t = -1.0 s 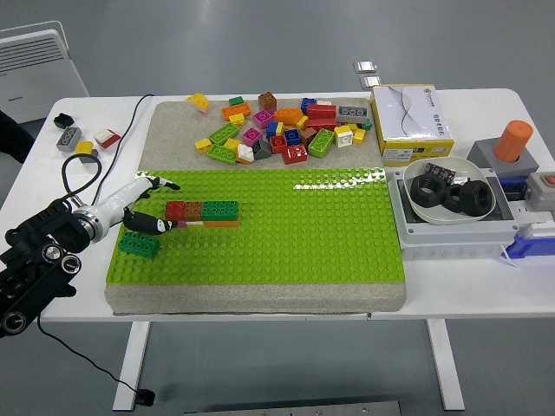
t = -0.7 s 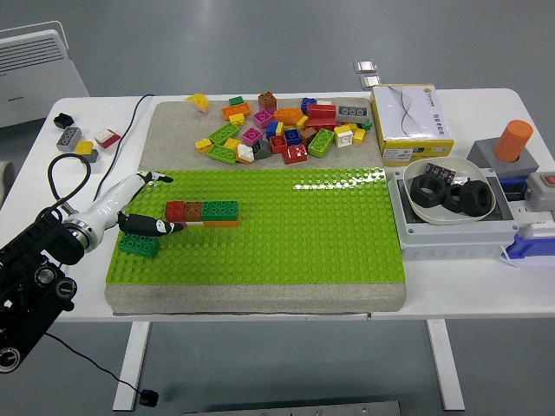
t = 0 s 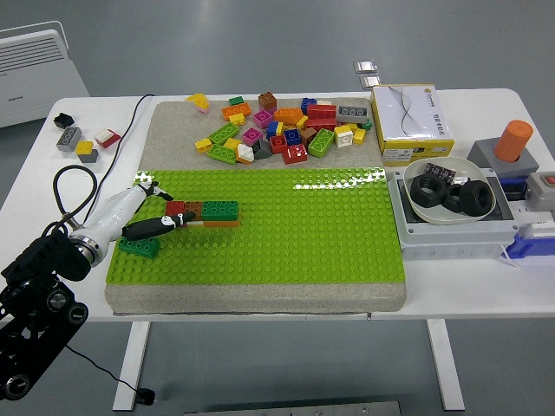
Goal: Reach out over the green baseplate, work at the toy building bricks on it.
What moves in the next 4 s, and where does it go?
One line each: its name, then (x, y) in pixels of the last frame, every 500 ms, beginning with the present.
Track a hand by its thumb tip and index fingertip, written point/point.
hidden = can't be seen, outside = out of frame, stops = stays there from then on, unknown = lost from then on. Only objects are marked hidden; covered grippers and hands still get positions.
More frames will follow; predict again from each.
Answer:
white and black robot hand: (193, 215)/(172, 199) (196, 219)/(174, 206) (198, 220)/(177, 208) (197, 220)/(177, 208) (199, 213)/(179, 202) (187, 200)/(172, 179) (121, 247)/(120, 205) (109, 253)/(122, 216) (134, 250)/(145, 215)

